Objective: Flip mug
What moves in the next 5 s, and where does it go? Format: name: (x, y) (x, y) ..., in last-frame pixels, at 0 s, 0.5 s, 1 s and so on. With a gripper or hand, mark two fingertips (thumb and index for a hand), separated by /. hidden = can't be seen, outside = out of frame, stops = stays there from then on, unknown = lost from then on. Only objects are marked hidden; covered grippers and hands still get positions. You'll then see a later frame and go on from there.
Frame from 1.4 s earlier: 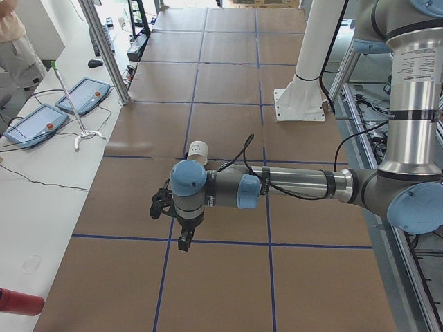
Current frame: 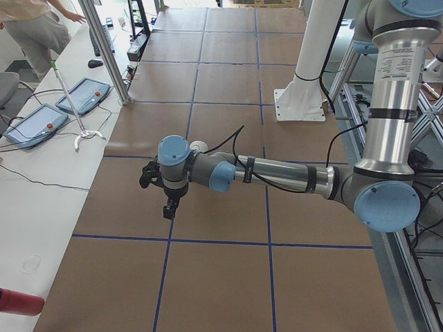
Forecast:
white mug with black handle: (198, 153) (198, 153) (198, 153) (198, 152) (198, 148) (195, 135) (196, 122) (205, 112) (214, 101) (217, 99) (218, 99)
robot gripper: (167, 219)/(171, 215) (184, 198)/(187, 194) (199, 177)/(201, 173) (198, 166)/(201, 163) (197, 154)/(200, 152) (194, 138)/(198, 137) (195, 124)/(198, 122) (203, 111)/(206, 109) (211, 99)/(213, 96) (213, 96)/(215, 93) (213, 95)/(216, 92)
human hand on the left: (3, 27)/(1, 30) outside outside outside outside outside (33, 26)/(34, 33) (23, 29)/(23, 36) (13, 32)/(12, 40) outside outside
human hand on the right: (80, 22)/(87, 21) outside outside outside outside outside (76, 13)/(80, 16) (71, 24)/(76, 27) (67, 35)/(71, 39) (64, 41)/(70, 43) (62, 44)/(69, 47)

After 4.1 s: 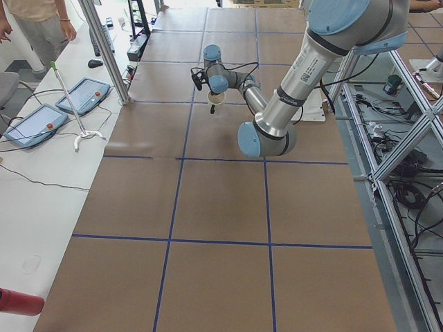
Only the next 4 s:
robot gripper: (213, 97)/(215, 94) (213, 96)/(215, 93) (213, 95)/(216, 91) (214, 93)/(217, 90) (190, 127)/(193, 123) (186, 173)/(188, 170) (191, 227)/(193, 223) (195, 244)/(197, 239) (198, 246)/(201, 241)
human hand on the right: (66, 37)/(71, 41) (63, 41)/(70, 44) (61, 45)/(69, 47) (59, 49)/(69, 50) (60, 53)/(69, 53) (60, 54)/(69, 54) (60, 54)/(69, 55) (50, 45)/(58, 47) (37, 33)/(42, 36)

